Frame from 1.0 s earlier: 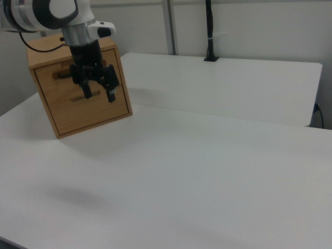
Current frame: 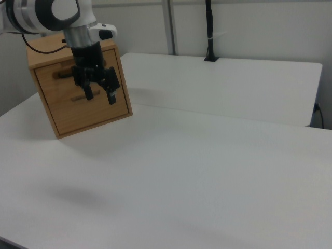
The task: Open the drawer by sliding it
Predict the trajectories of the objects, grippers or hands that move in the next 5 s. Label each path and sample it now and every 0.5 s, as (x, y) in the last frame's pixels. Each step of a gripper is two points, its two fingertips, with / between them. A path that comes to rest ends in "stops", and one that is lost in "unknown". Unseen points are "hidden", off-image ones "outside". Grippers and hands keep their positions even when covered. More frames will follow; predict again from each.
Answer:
gripper: (113, 103)/(92, 100) (112, 107)/(96, 101) (111, 96)/(100, 83) (98, 90)/(90, 73) (94, 89)/(87, 72) (86, 84)/(79, 66) (87, 77)/(83, 66) (86, 74)/(85, 71) (82, 76)/(80, 70) (82, 75)/(80, 72) (82, 76)/(81, 73)

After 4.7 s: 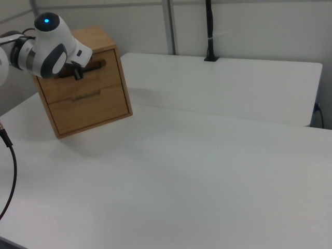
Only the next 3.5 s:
wooden drawer with black handle: (78, 75) (80, 78) (82, 83) (84, 88) (87, 93) stops
gripper: (82, 75)/(81, 72) (83, 78)/(82, 75) (88, 87)/(87, 84) (94, 98)/(93, 95) (96, 97)/(95, 82) (99, 92)/(96, 75) (101, 106)/(86, 101) (106, 101)/(85, 102)

